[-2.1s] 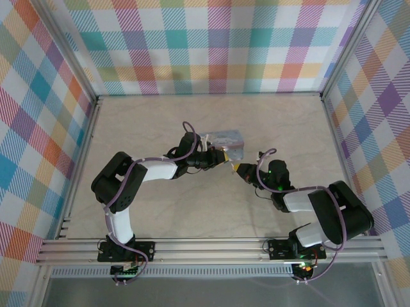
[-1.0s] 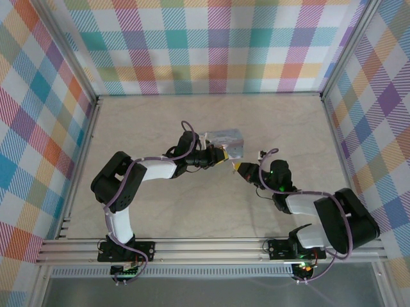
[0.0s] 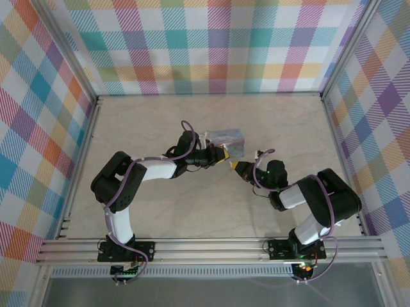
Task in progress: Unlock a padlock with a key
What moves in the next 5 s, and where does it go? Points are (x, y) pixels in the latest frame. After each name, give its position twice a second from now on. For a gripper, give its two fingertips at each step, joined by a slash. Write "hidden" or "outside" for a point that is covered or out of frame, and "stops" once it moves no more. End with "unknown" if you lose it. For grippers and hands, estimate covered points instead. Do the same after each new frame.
small keys on a ring: (231, 166) (230, 166) (229, 166) (229, 165) (229, 164) (229, 163) (228, 162) (227, 161) (226, 159) stops
robot's right gripper: (234, 163)/(234, 163) (232, 163)/(233, 163) (232, 162)/(232, 162) (231, 162)/(231, 162) (231, 160)/(232, 160) (231, 160)/(231, 160) (230, 160)/(230, 160) (231, 159)/(231, 159) (231, 157)/(231, 157) (228, 154)/(228, 154) (228, 154)/(228, 154)

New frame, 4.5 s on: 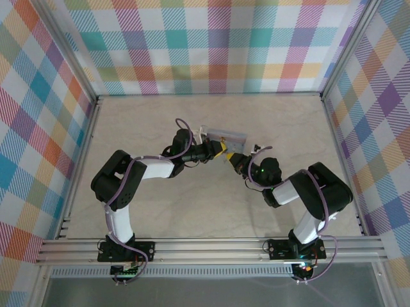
light blue tin box: (225, 142) (224, 141) (224, 141) (224, 141) (225, 140) (224, 139) (221, 138) (219, 135) (218, 134) stops
small blue padlock: (225, 148) (224, 148) (224, 148) (224, 148) (224, 148) (223, 147) (222, 145) (220, 142) (219, 140) stops
small keys on a ring: (225, 157) (225, 157) (224, 157) (226, 157) (226, 157) (225, 155) (223, 153) (222, 150) (222, 148) stops
robot's left gripper: (226, 147)/(226, 146) (225, 147)/(226, 147) (225, 147)/(225, 146) (225, 147)/(225, 146) (225, 147)/(225, 146) (224, 146)/(224, 146) (222, 144)/(223, 143) (222, 141)/(222, 140) (220, 138)/(220, 138) stops
robot's right gripper: (228, 154)/(228, 154) (228, 154)/(228, 154) (228, 152)/(228, 152) (229, 152)/(229, 152) (229, 152)/(229, 152) (227, 151)/(227, 152) (225, 148)/(225, 148) (224, 145)/(224, 145) (222, 142)/(222, 142) stops

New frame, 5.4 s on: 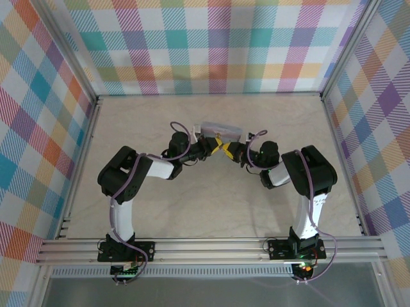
light blue tin box: (220, 134) (226, 136) (230, 139) (231, 142) (228, 141) (225, 139) stops
small blue padlock: (220, 142) (223, 151) (224, 156) (226, 159) (225, 158) (223, 155) (223, 156) (224, 155) (224, 155) hidden hidden
small keys on a ring: (223, 149) (224, 161) (223, 171) (222, 175) (222, 175) (222, 175) (222, 175) (223, 175) (220, 175) stops
robot's left gripper: (222, 142)/(222, 141) (225, 152)/(225, 151) (227, 154)/(227, 153) (225, 162)/(226, 162) (222, 163)/(226, 163) (215, 170)/(221, 168) (203, 174)/(210, 173) (201, 177)/(208, 176) (200, 174)/(207, 172) (198, 167)/(206, 165) (195, 171)/(204, 170)
robot's right gripper: (223, 145)/(223, 145) (225, 154)/(226, 157) (227, 157)/(228, 160) (230, 162)/(233, 165) (233, 153)/(237, 156) (232, 155)/(237, 157) (223, 169)/(230, 170) (223, 170)/(225, 170) (220, 169)/(221, 169) (215, 164)/(221, 165) (216, 169)/(221, 169)

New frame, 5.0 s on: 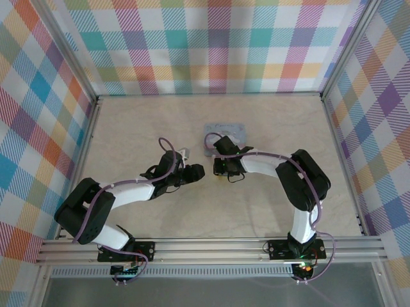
small keys on a ring: (219, 175) (218, 176) (218, 171) (218, 167) (217, 162) (217, 161) (217, 159) (218, 158) (220, 160) (223, 161) (224, 162)
robot's left gripper: (195, 171)/(204, 169) (194, 172)/(202, 171) (190, 164)/(199, 162) (202, 158)/(207, 156) (212, 156)/(216, 151) (213, 155)/(217, 152) (218, 153)/(220, 151) (219, 151)/(220, 148) (223, 153)/(225, 151) (223, 153)/(224, 152) (224, 155)/(225, 155)
robot's right gripper: (216, 169)/(221, 169) (216, 168)/(217, 168) (218, 162)/(218, 162) (222, 156)/(222, 156) (220, 155)/(220, 155) (220, 155)/(221, 155) (219, 153)/(219, 153) (219, 151)/(219, 151) (220, 151)/(220, 151) (222, 151)/(223, 151) (224, 153)/(224, 153)

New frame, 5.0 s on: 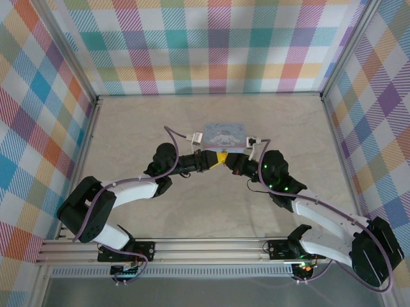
robot's left gripper: (224, 155)/(225, 155) (225, 155)/(226, 155) (223, 158)/(226, 157) (223, 155)/(226, 157) (223, 156)/(227, 157) (220, 150)/(225, 153) (227, 157)/(227, 157) (226, 159)/(226, 159) (226, 162)/(226, 162) (227, 163)/(227, 163) (221, 158)/(223, 159)
robot's right gripper: (224, 153)/(224, 153) (227, 150)/(227, 150) (228, 148)/(228, 148) (225, 148)/(225, 148) (226, 146)/(226, 147) (223, 146)/(223, 146) (224, 144)/(224, 144) (229, 146)/(229, 146) (228, 150)/(230, 151) (227, 154)/(227, 154) (227, 153)/(227, 153)

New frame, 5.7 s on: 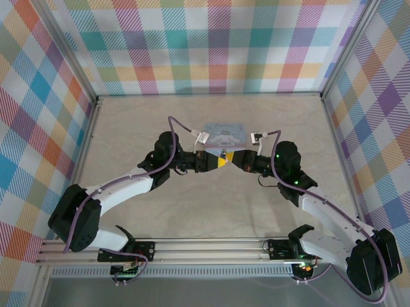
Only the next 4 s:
small keys on a ring: (226, 161) (226, 165) (226, 169) (226, 171) (226, 169) (228, 162) (229, 161) (229, 162) (230, 164)
robot's left gripper: (225, 160)/(226, 160) (225, 162)/(225, 162) (224, 169)/(224, 169) (223, 171)/(223, 171) (215, 157)/(219, 159) (222, 153)/(225, 154) (224, 152)/(225, 153) (226, 154)/(226, 154) (226, 161)/(227, 161)
robot's right gripper: (227, 154)/(227, 154) (229, 157)/(234, 157) (226, 162)/(229, 161) (226, 166)/(227, 166) (229, 162)/(229, 162) (230, 155)/(230, 155) (231, 152)/(231, 152) stops

